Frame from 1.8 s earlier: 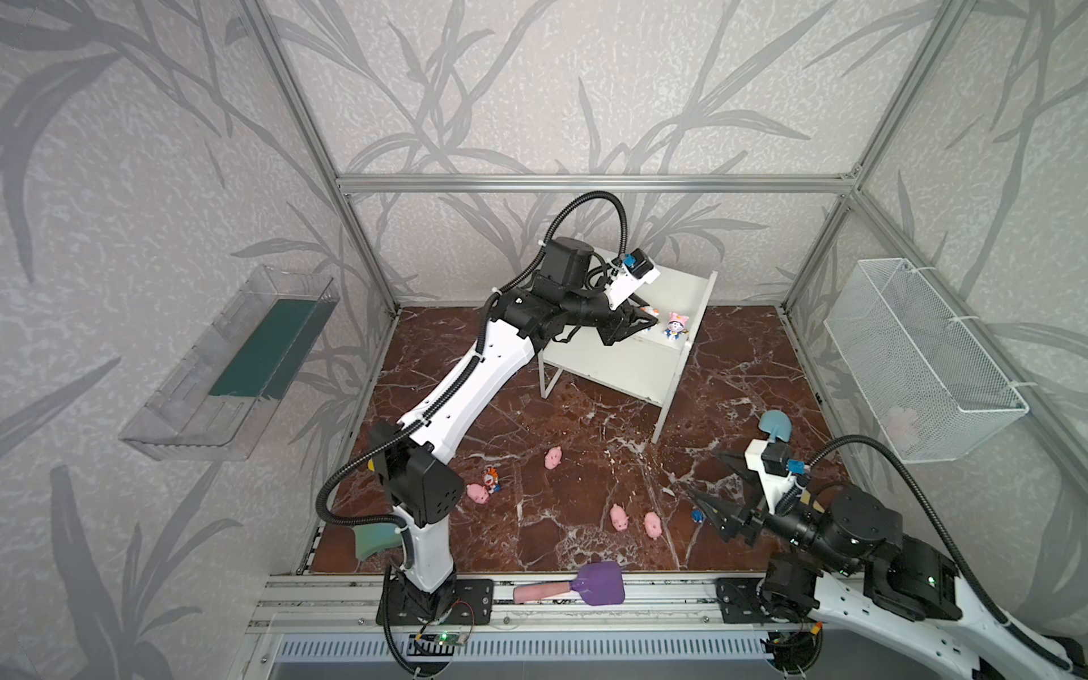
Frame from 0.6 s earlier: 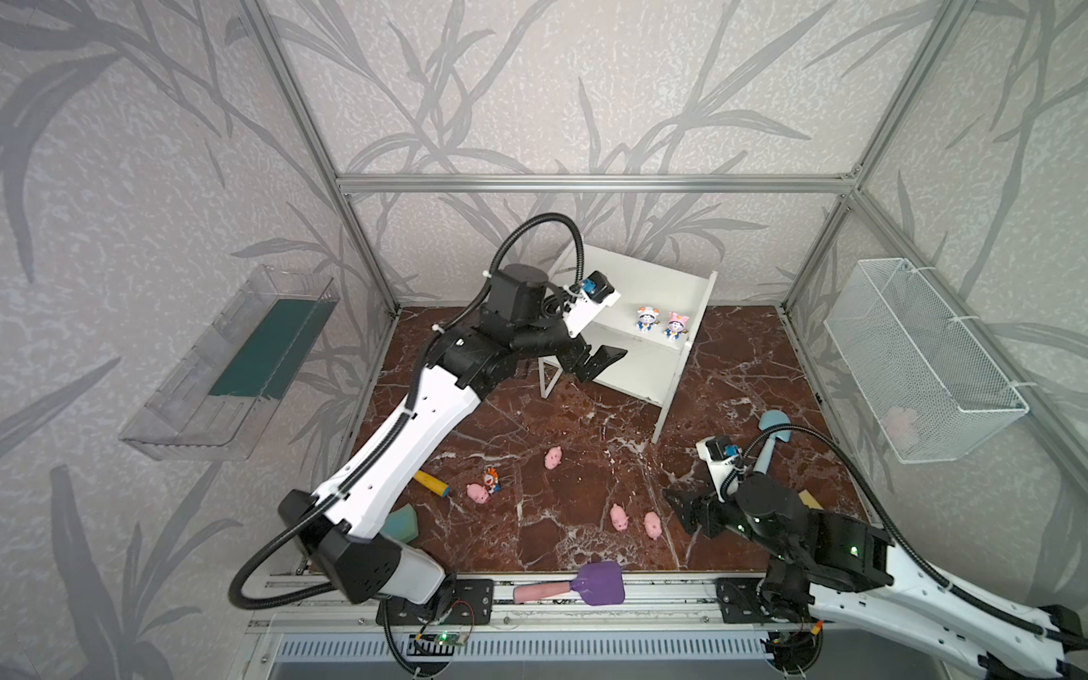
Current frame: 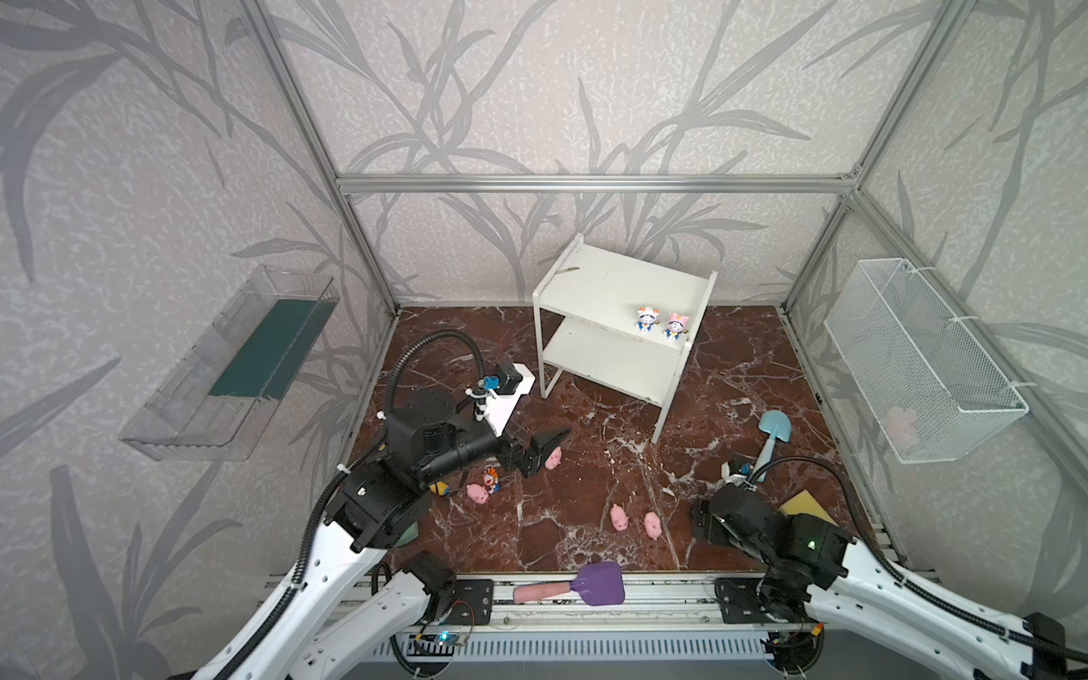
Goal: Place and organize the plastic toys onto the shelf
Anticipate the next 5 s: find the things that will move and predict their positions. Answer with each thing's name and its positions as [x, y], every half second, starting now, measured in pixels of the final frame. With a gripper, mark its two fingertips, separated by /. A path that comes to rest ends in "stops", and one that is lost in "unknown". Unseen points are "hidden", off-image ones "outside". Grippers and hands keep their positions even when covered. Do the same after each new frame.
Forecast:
blue and green figurine: hidden hidden hidden hidden [665, 513] [662, 513] [660, 513] [660, 507] [645, 482] hidden hidden
left gripper: [571, 428]/[547, 433] [571, 434]/[548, 438] [572, 439]/[549, 442] [573, 441]/[551, 444] [575, 444]/[552, 445] [575, 445]/[552, 445] [575, 445]/[552, 445] [579, 445]/[558, 444] [608, 470]/[584, 464] [622, 472]/[605, 462] [624, 461]/[613, 453]
right gripper: [690, 524]/[697, 505] [671, 510]/[681, 495] [657, 502]/[668, 488] [660, 512]/[669, 497] [663, 522]/[670, 507] [662, 523]/[669, 508] [660, 522]/[667, 507] [660, 516]/[668, 503] [645, 492]/[654, 481] [619, 481]/[628, 471] [614, 474]/[622, 464]

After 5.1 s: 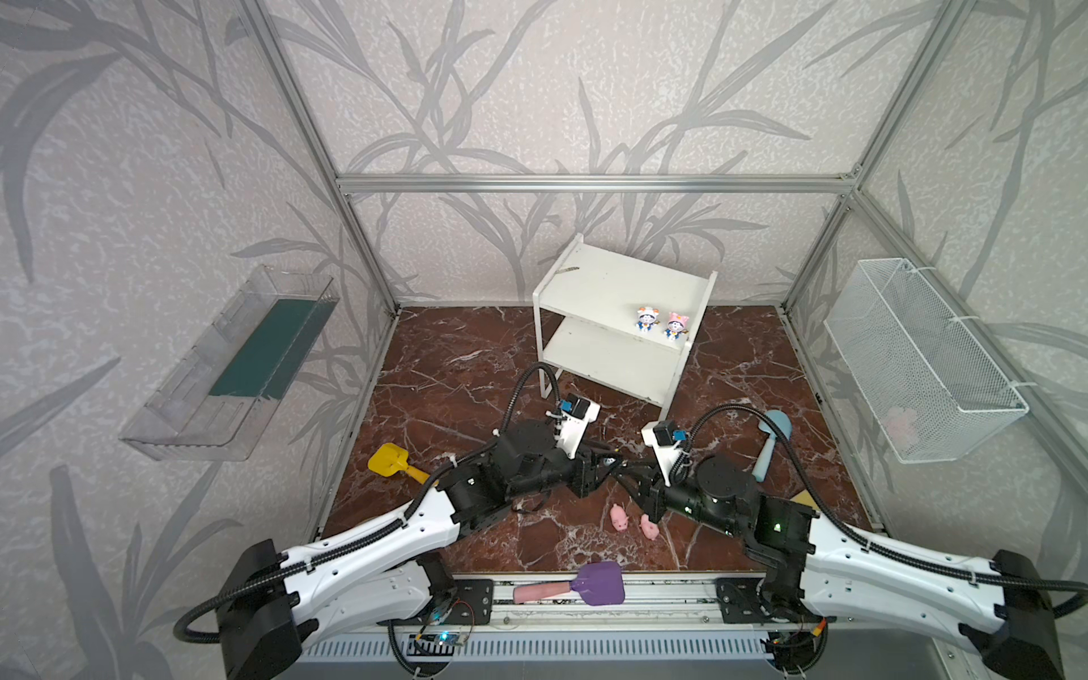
blue and green figurine: hidden [612, 456] [609, 409] [606, 363] [613, 324] [617, 312] stops
left gripper: [624, 459]/[614, 450] [622, 457]/[615, 449] [619, 413]/[610, 404] [616, 369]/[605, 359] [621, 329]/[610, 320] [625, 316]/[613, 307] [624, 316]/[611, 306] [624, 323]/[605, 311] [568, 374]/[548, 374] [519, 417]/[503, 416] [474, 456]/[464, 449]
right gripper: [614, 473]/[622, 462] [612, 466]/[626, 456] [623, 480]/[641, 472] [634, 494]/[656, 488] [658, 505]/[683, 497] [664, 507]/[690, 498] [659, 507]/[685, 499] [648, 507]/[674, 501] [604, 524]/[625, 511] [546, 514]/[561, 496] [488, 495]/[495, 474]

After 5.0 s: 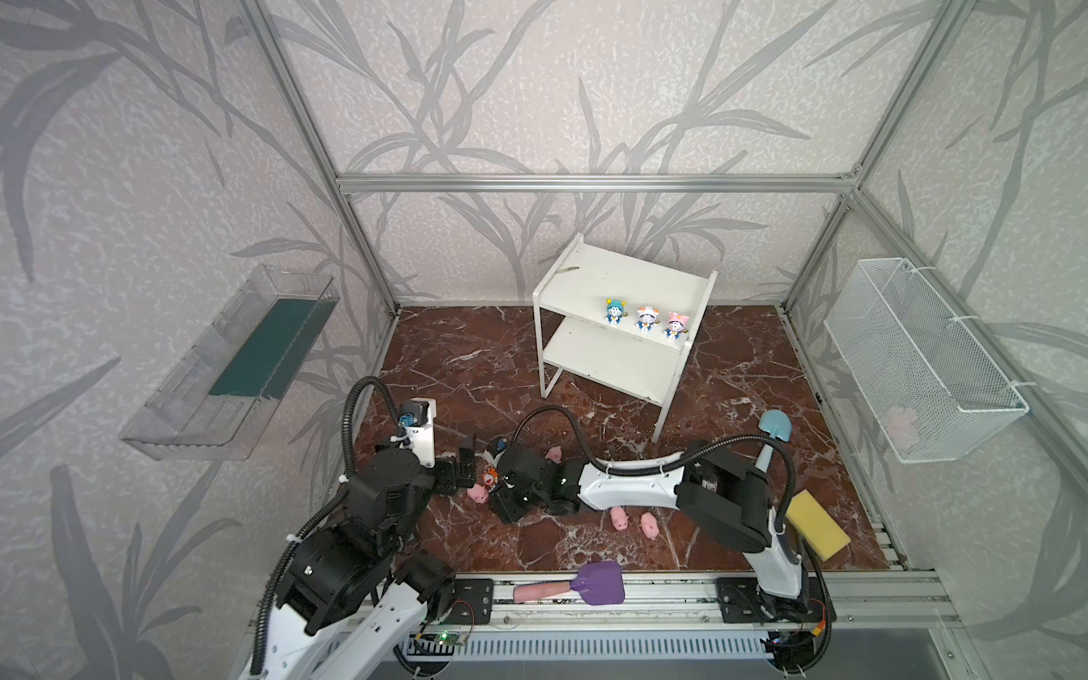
orange-hooded figurine: [493, 481] [494, 476] [496, 476] [519, 484] [552, 469] [588, 450] [603, 445] [605, 447] [600, 433] [581, 367] [578, 326]
left gripper: [474, 456]/[464, 449] [474, 455]/[464, 448] [476, 454]/[466, 447] [485, 452]/[474, 444] [534, 445]/[518, 441] [582, 450]/[565, 441] [606, 453]/[590, 441] [615, 451]/[603, 440] [610, 435]/[599, 426] [588, 370]/[576, 361] [586, 331]/[575, 321]
right gripper: [488, 495]/[495, 474] [489, 486]/[497, 471] [491, 484]/[500, 471] [514, 493]/[524, 479] [551, 480]/[561, 467] [585, 466]/[597, 454] [601, 461]/[613, 449] [606, 461]/[616, 449] [605, 469]/[625, 456] [621, 493]/[644, 487] [660, 494]/[685, 487]

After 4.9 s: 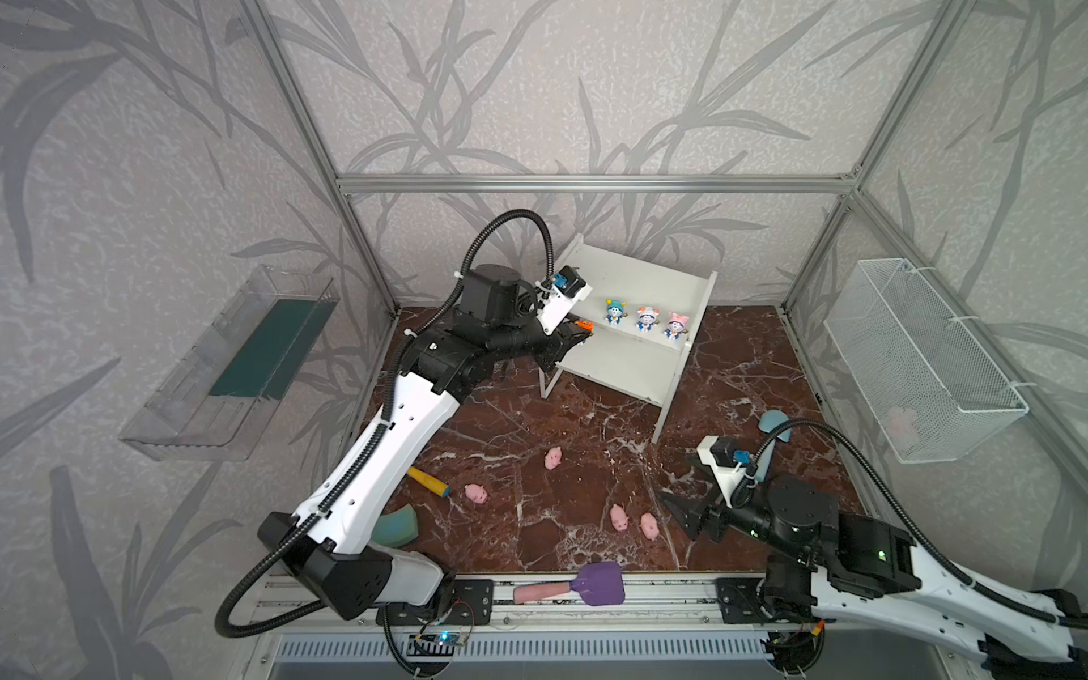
orange-hooded figurine: [580, 330] [573, 313] [576, 310] [580, 303] stops
left gripper: [588, 335]/[576, 325] [580, 318]/[568, 308] [583, 314]/[571, 305] [587, 308]/[575, 297] [588, 302]/[576, 293] [591, 303]/[575, 292] [587, 310]/[566, 301] [556, 340]/[534, 343] [544, 420]/[524, 420] [551, 444]/[533, 439] [555, 448]/[537, 443]
right gripper: [658, 495]/[683, 488] [668, 491]/[694, 484] [666, 491]/[691, 484] [665, 491]/[690, 484] [665, 491]/[690, 484] [664, 492]/[689, 485] [660, 494]/[685, 488] [646, 500]/[670, 495] [641, 524]/[659, 513] stops

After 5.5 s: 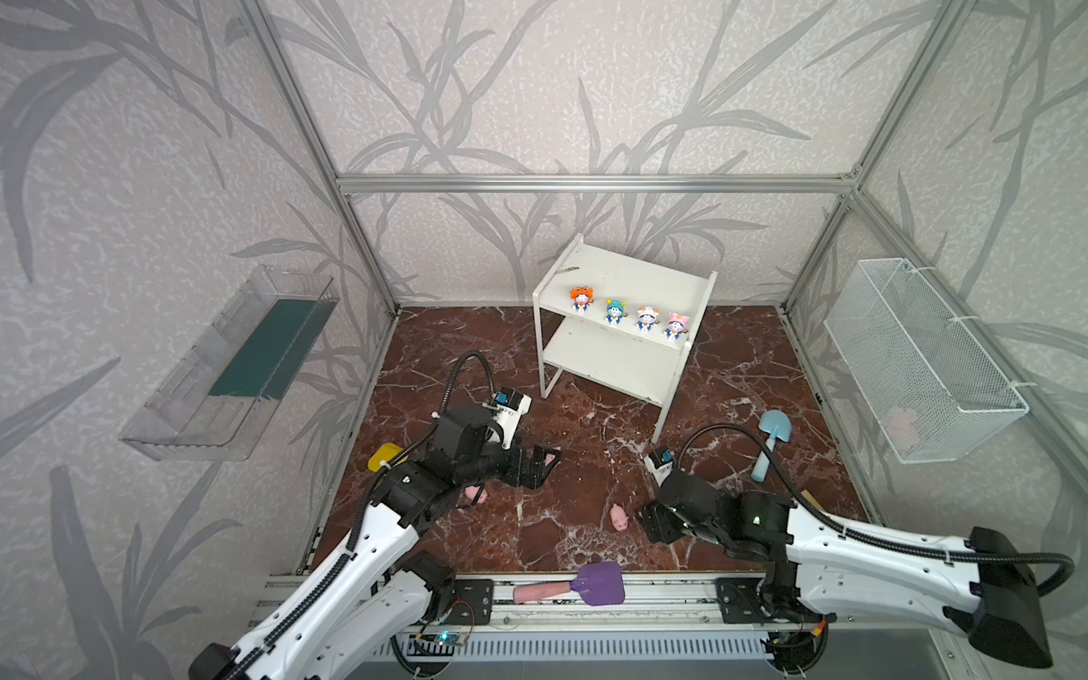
left gripper: [561, 452]/[542, 447] [569, 456]/[551, 449] [578, 456]/[559, 447] [620, 510]/[605, 498] [648, 535]/[632, 518] [655, 527]/[640, 513] [653, 525]/[638, 512] [643, 524]/[629, 510] [636, 527]/[623, 513] stops
right gripper: [637, 517]/[649, 507] [648, 524]/[653, 510] [644, 527]/[651, 513] [650, 531]/[657, 516] [656, 532]/[663, 517] [660, 528]/[667, 513] [652, 519]/[659, 504] stops

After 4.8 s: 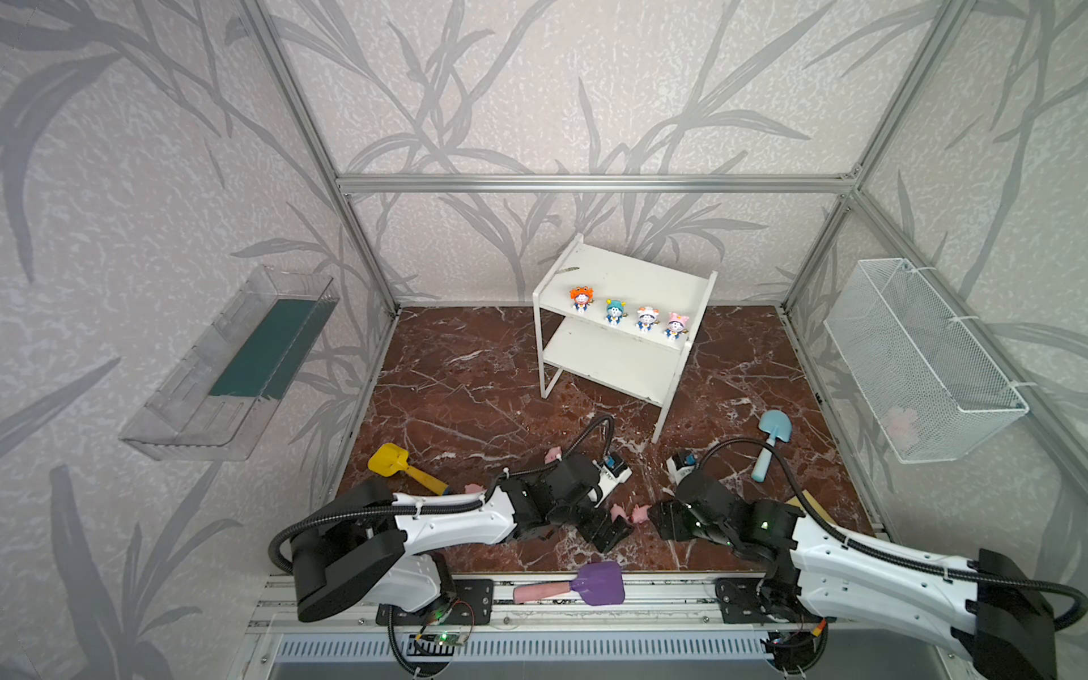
pink toy pig: [643, 513] [641, 517] [643, 519] [644, 520] [645, 521] [651, 524] [646, 518] [627, 457] [632, 415] [623, 437] [612, 462]
left gripper: [632, 529]/[620, 515] [631, 529]/[617, 515] [632, 529]/[619, 515] [640, 533]/[629, 517] [651, 535]/[642, 517] [653, 532]/[648, 517] [646, 527]/[643, 513] [629, 466]/[620, 454] [634, 423]/[626, 413] [625, 445]/[616, 435] [616, 470]/[607, 460]
right gripper: [648, 517]/[655, 503] [644, 525]/[651, 510] [649, 531]/[657, 515] [670, 532]/[677, 517] [683, 534]/[690, 517] [683, 534]/[690, 517] [687, 534]/[694, 515] [688, 530]/[695, 512] [688, 530]/[695, 512] [664, 516]/[675, 500] [638, 501]/[654, 487]

